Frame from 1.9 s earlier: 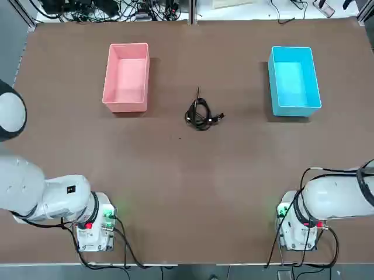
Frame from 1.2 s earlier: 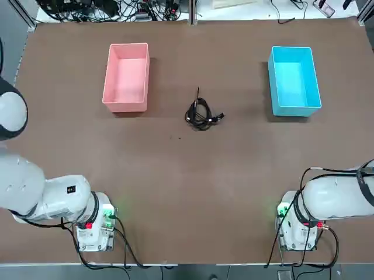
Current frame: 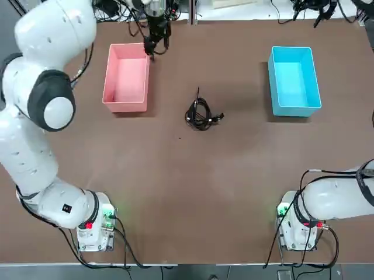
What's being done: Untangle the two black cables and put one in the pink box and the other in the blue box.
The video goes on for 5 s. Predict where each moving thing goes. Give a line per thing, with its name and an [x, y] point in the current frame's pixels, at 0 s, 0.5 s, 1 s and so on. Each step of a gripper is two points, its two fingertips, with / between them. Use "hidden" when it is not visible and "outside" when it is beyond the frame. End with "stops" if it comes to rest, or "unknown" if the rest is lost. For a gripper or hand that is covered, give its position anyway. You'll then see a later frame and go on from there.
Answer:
coiled black cable: [199, 113] [199, 113] [199, 113] [199, 113] [199, 113] [199, 113] [199, 113] [199, 113] [197, 113] [191, 104] [194, 91]
thin folded black cable: [204, 119] [204, 119] [204, 119] [204, 119] [204, 119] [204, 119] [204, 119] [203, 119] [201, 117] [195, 106] [197, 93]
left gripper: [153, 61]/[154, 57] [176, 77]/[176, 73] [191, 90]/[190, 86] [196, 99]/[196, 95] [196, 106]/[196, 102] [196, 108]/[196, 104] [197, 108]/[197, 105] [197, 106]/[197, 104] [197, 104]/[197, 101] [192, 94]/[192, 92] [194, 79]/[194, 76]
right gripper: [294, 20]/[314, 27] [279, 27]/[298, 38] [268, 34]/[286, 46] [263, 40]/[280, 53] [261, 42]/[278, 55] [261, 43]/[277, 56] [259, 45]/[276, 57] [256, 48]/[272, 61] [253, 51]/[268, 63] [250, 52]/[265, 65] [244, 54]/[258, 68]

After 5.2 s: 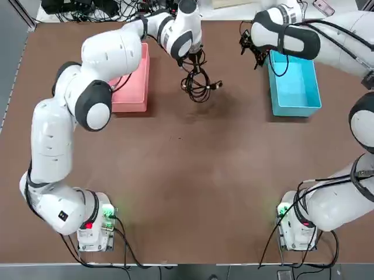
coiled black cable: [198, 85] [207, 79] [209, 76] [208, 74] [208, 75] [207, 74] [203, 73] [199, 71] [183, 69] [138, 60] [125, 70]
thin folded black cable: [200, 87] [210, 78] [212, 76] [212, 75] [212, 75] [216, 73] [227, 66] [238, 60] [264, 55] [289, 59] [287, 71]
left gripper: [196, 72]/[196, 69] [206, 64]/[206, 62] [208, 61]/[208, 59] [208, 60]/[208, 58] [208, 60]/[208, 58] [206, 60]/[206, 57] [202, 59]/[202, 56] [198, 58]/[198, 55] [182, 56]/[182, 54] [138, 48]/[138, 46] [124, 57]/[125, 55]
right gripper: [241, 55]/[255, 69] [234, 61]/[245, 77] [228, 64]/[240, 81] [224, 70]/[235, 87] [224, 73]/[231, 88] [230, 71]/[235, 82] [242, 62]/[246, 70] [254, 54]/[257, 58] [281, 43]/[284, 45] [306, 43]/[309, 45] [300, 54]/[303, 56]

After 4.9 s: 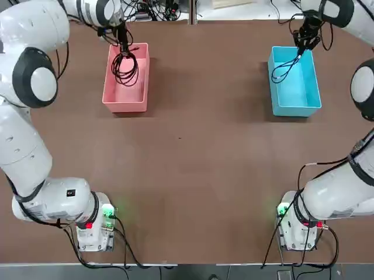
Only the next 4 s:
coiled black cable: [125, 68] [125, 78] stops
thin folded black cable: [285, 69] [296, 75] [294, 79] [289, 82] stops
left gripper: [125, 55]/[125, 53] [122, 63]/[123, 61] [118, 56]/[119, 53] [111, 45]/[112, 42] [95, 33]/[96, 30] [88, 25]/[89, 22] [84, 23]/[86, 19] [83, 23]/[85, 19] [81, 23]/[82, 19]
right gripper: [298, 54]/[301, 55] [307, 58]/[310, 59] [304, 62]/[307, 64] [297, 64]/[302, 65] [292, 57]/[307, 56] [299, 37]/[318, 36] [309, 18]/[331, 17] [316, 11]/[340, 10] [319, 9]/[343, 8]

